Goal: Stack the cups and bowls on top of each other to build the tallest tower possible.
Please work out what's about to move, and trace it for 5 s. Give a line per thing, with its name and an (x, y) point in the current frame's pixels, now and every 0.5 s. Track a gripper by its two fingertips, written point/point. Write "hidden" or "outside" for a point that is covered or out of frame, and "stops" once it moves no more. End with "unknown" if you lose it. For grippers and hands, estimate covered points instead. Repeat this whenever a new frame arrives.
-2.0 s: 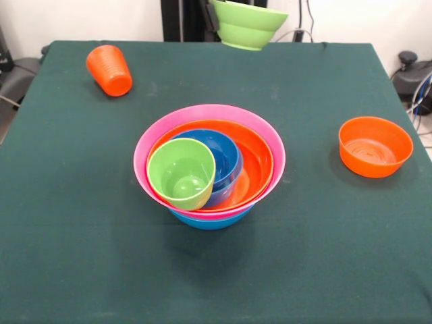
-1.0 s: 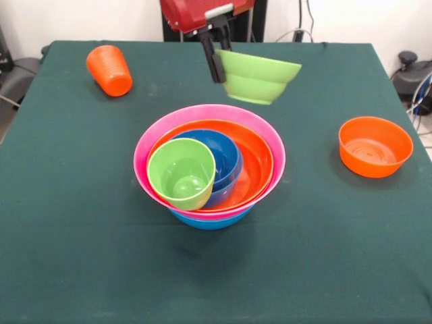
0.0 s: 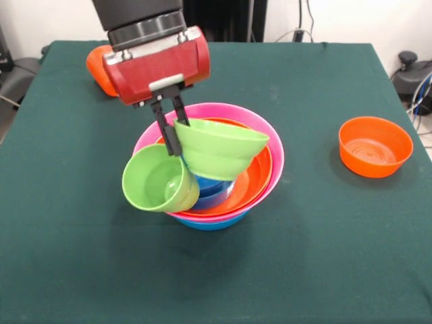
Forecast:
green bowl: (220, 148) (231, 151) (238, 151) (245, 138) (243, 132) (240, 132) (241, 132) (238, 133) (228, 140) (222, 140) (223, 137)
green cup: (160, 180) (157, 172) (156, 167) (156, 167) (156, 167) (157, 167) (158, 169) (159, 169) (157, 168) (156, 165) (156, 164)
large pink bowl: (208, 162) (214, 165) (218, 166) stops
gripper: (187, 150)/(187, 150) (201, 155)/(201, 155) (207, 152)/(207, 152) (216, 138)/(216, 138) (216, 134)/(216, 134) (213, 134)/(213, 134) (214, 135)/(214, 135) (219, 133)/(209, 137) (228, 129)/(199, 141) (219, 130)/(191, 141) (220, 122)/(192, 133)

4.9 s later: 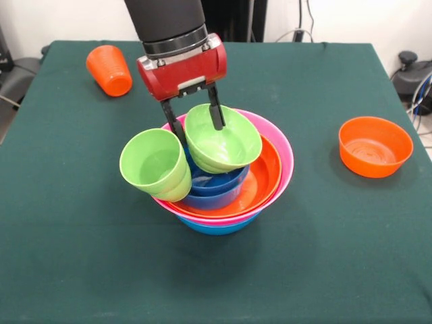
green bowl: (223, 138) (225, 132) (227, 129) (227, 130) (218, 141) (213, 148) (213, 149) (213, 155) stops
gripper: (219, 126)/(191, 137) (226, 103)/(198, 114) (229, 98)/(201, 108) (226, 100)/(198, 110) (224, 95)/(196, 104) (217, 48)/(186, 55) (206, 10)/(172, 15) outside/(171, 3) outside stops

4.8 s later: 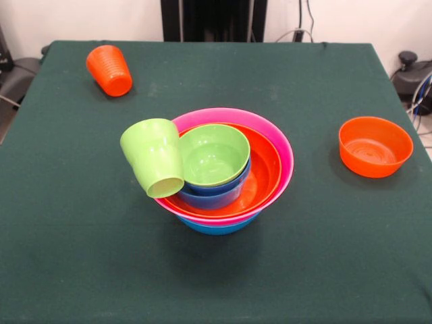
gripper: outside outside outside (177, 7)/(145, 11) (147, 43)/(116, 49) (134, 82)/(103, 89) (120, 97)/(88, 104) (111, 78)/(77, 84) (108, 66)/(74, 73) (111, 66)/(78, 73) (124, 84)/(92, 92)

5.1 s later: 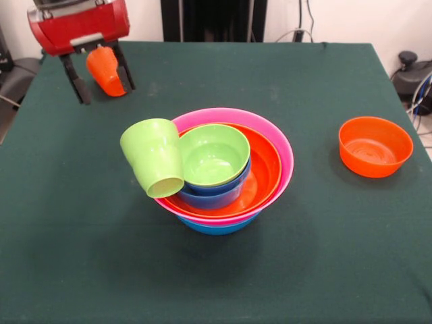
gripper: (131, 95)/(100, 104) (132, 103)/(101, 113) (112, 94)/(77, 105) (100, 60)/(57, 74) (95, 28)/(46, 43) outside outside outside outside (142, 14)/(114, 23) (156, 25)/(130, 34)

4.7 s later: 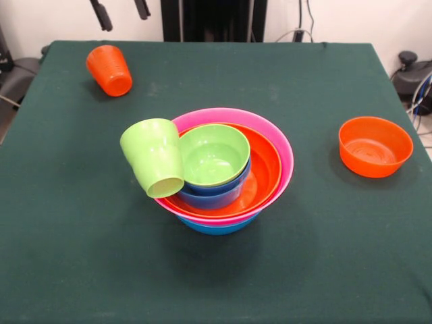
gripper: (144, 17)/(117, 26) (159, 26)/(133, 36) (169, 39)/(145, 48) (166, 52)/(143, 60) (152, 60)/(129, 68) (123, 76)/(98, 82) (110, 81)/(83, 87) (130, 90)/(103, 97) (133, 96)/(105, 103) (125, 98)/(96, 105) (127, 101)/(97, 109)

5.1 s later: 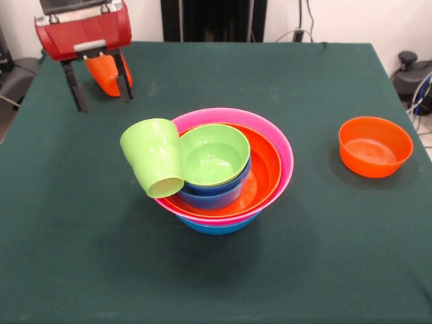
gripper: (125, 97)/(93, 105) (125, 29)/(92, 34) outside outside outside (173, 7)/(146, 13) (182, 28)/(158, 35) (184, 44)/(161, 51) (173, 57)/(150, 65) (151, 66)/(127, 72) (137, 72)/(112, 77)

